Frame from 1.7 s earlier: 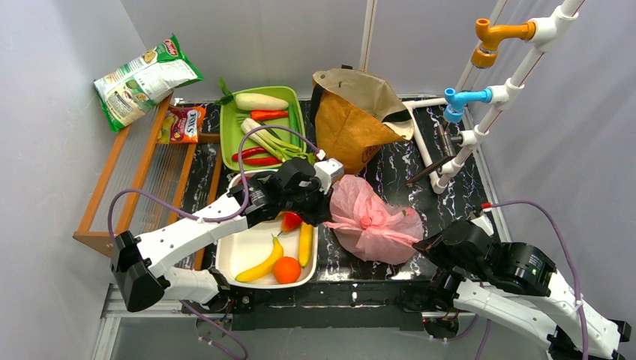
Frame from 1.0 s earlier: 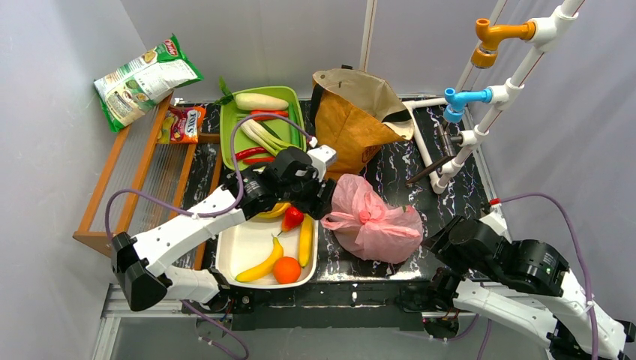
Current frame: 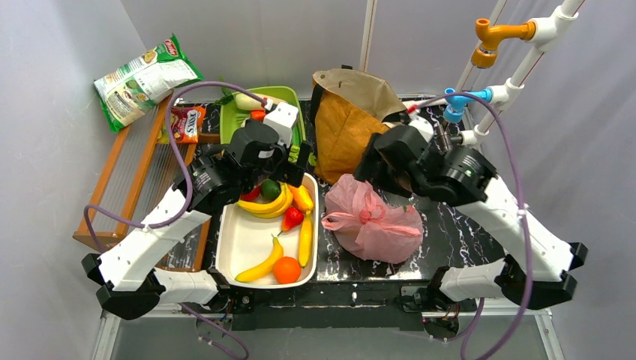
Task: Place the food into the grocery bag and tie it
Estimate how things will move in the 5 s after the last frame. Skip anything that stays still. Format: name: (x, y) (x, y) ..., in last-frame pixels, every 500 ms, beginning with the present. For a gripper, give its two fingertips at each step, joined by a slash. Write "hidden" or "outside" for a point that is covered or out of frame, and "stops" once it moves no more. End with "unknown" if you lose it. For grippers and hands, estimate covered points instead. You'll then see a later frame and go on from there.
pink plastic bag: (374, 222) (374, 222) (374, 222) (374, 223) (374, 224) (377, 228) (382, 232) (387, 236) (389, 237) (389, 237) (394, 239)
brown tote bag: (358, 121) (358, 121) (356, 124) (354, 126) (352, 129) (346, 132) (342, 137) (338, 141) (335, 142) (332, 143) (327, 147)
robot's left gripper: (270, 149)/(304, 163) (306, 101)/(341, 101) (310, 104)/(338, 89) (320, 92)/(329, 85) (320, 105)/(321, 105) (306, 125)/(307, 125) (303, 139)/(304, 139) (302, 145)/(304, 145) (301, 148)/(302, 147) (299, 150)/(300, 150) (275, 141)/(298, 134)
robot's right gripper: (357, 171)/(386, 181) (383, 138)/(410, 151) (372, 154)/(399, 162) (369, 159)/(394, 167) (360, 163)/(384, 167) (352, 130)/(376, 133) (354, 145)/(382, 155) (357, 132)/(384, 143) (360, 135)/(380, 142) (359, 139)/(359, 139) (355, 145)/(355, 145)

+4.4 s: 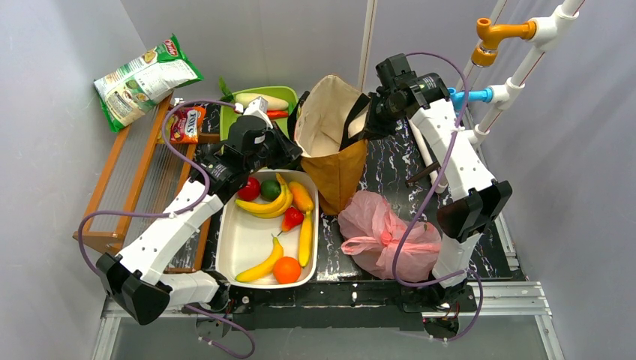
brown tote bag: (333, 142) (327, 147) (327, 152) stops
green and white chip bag: (146, 83) (146, 83) (146, 83) (146, 83) (146, 83) (146, 83) (146, 82) (147, 79) (152, 76) (163, 77) (168, 77)
robot's left gripper: (300, 150)/(301, 149) (289, 149)/(298, 146) (244, 120)/(274, 107) (192, 110)/(215, 86) (130, 123)/(146, 93) (102, 140)/(114, 107) (101, 140)/(109, 110) (111, 127)/(114, 109) (118, 111)/(118, 110) (114, 86)/(114, 85) (132, 50)/(132, 49)
robot's right gripper: (362, 139)/(362, 139) (357, 141)/(357, 141) (352, 151)/(352, 151) (352, 159)/(352, 159) (352, 160)/(352, 160) (352, 162)/(352, 162) (350, 163)/(350, 163) (348, 162)/(348, 162) (348, 162)/(348, 162) (346, 160)/(346, 160) (344, 157)/(344, 157)

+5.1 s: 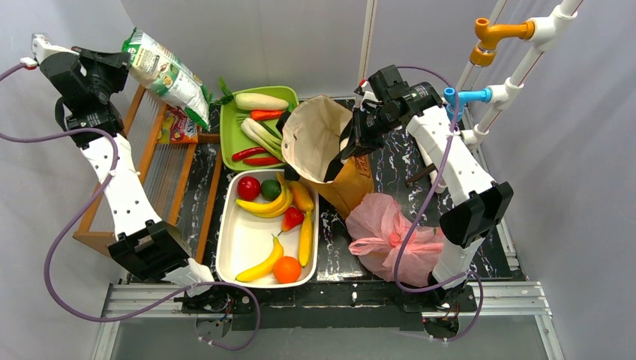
green and white chip bag: (169, 77) (205, 72) (264, 77) (286, 76) (297, 77) (316, 83) (323, 101) (326, 118) (327, 130) (322, 137) (326, 140)
robot's left gripper: (126, 53)/(126, 52) (190, 26)/(190, 25) (253, 39)/(254, 38) (275, 34)/(275, 34) (291, 37)/(291, 36) (292, 28)/(292, 27) (306, 49)/(307, 48) (323, 76)/(323, 76) (327, 120)/(328, 120) (306, 128)/(316, 126) (288, 100)/(307, 99)
robot's right gripper: (344, 158)/(344, 158) (342, 156)/(342, 156) (343, 152)/(343, 152) (345, 154)/(345, 154) (347, 154)/(347, 154) (347, 153)/(347, 153) (348, 152)/(348, 152) (349, 150)/(349, 150) stops

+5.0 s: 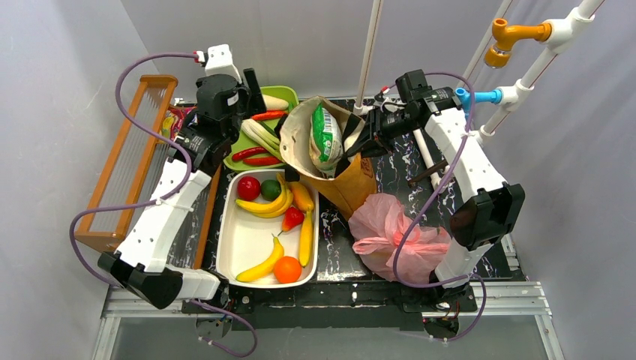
robot's left gripper: (231, 96)/(257, 91) (216, 112)/(242, 105) (215, 125)/(240, 117) (215, 138)/(240, 131) (217, 140)/(242, 132) (209, 141)/(232, 133) (189, 141)/(211, 135) (185, 124)/(206, 125) (179, 122)/(198, 125) (179, 123)/(196, 125) (186, 128)/(188, 128)
robot's right gripper: (349, 153)/(352, 156) (347, 162)/(353, 167) (344, 167)/(351, 170) (350, 151)/(361, 155) (351, 150)/(364, 153) (347, 168)/(347, 168) (351, 177)/(351, 177) (351, 182)/(351, 182) stops

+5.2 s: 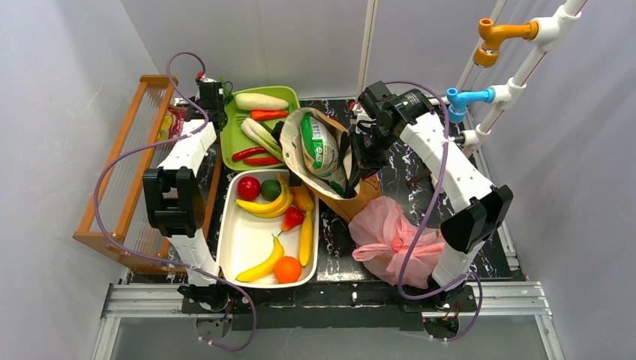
orange candy packet: (184, 122) (191, 119) (245, 104) (286, 103) (310, 114) (322, 124) (322, 135) (328, 137) (340, 113) (344, 134) (344, 142)
robot's left gripper: (186, 128)/(188, 128) (190, 127)/(191, 127) (212, 114)/(214, 114) (258, 100)/(260, 100) (297, 100)/(298, 99) (310, 114)/(310, 113) (323, 126)/(324, 125) (315, 135)/(315, 134) (334, 127)/(334, 126) (341, 104)/(342, 103) (330, 131)/(350, 115)
robot's right gripper: (352, 183)/(352, 183) (351, 184)/(351, 184) (353, 177)/(353, 177) (360, 169)/(360, 169) (359, 168)/(359, 168) (360, 167)/(360, 167) (361, 165)/(361, 165) stops

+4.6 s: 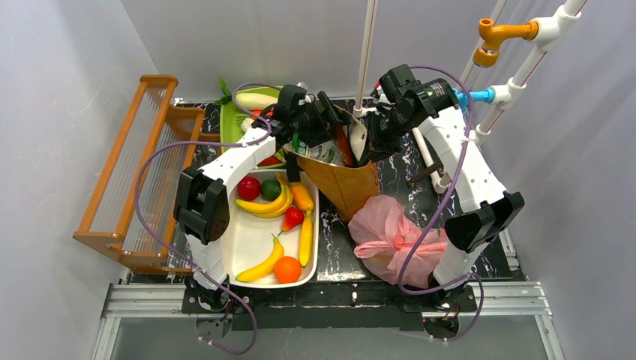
pink plastic bag: (396, 243) (396, 243) (396, 243) (396, 243) (397, 243) (398, 243) (399, 243) (401, 243) (398, 243) (378, 242) (364, 206)
robot's left gripper: (330, 137)/(348, 121) (328, 113)/(351, 101) (324, 132)/(345, 149) (351, 198)/(350, 235) (383, 225)/(375, 262) (400, 220)/(397, 258) (403, 221)/(404, 258) (399, 238)/(400, 243) (389, 237)/(389, 238) (365, 216)/(365, 218) (350, 170)/(351, 172)

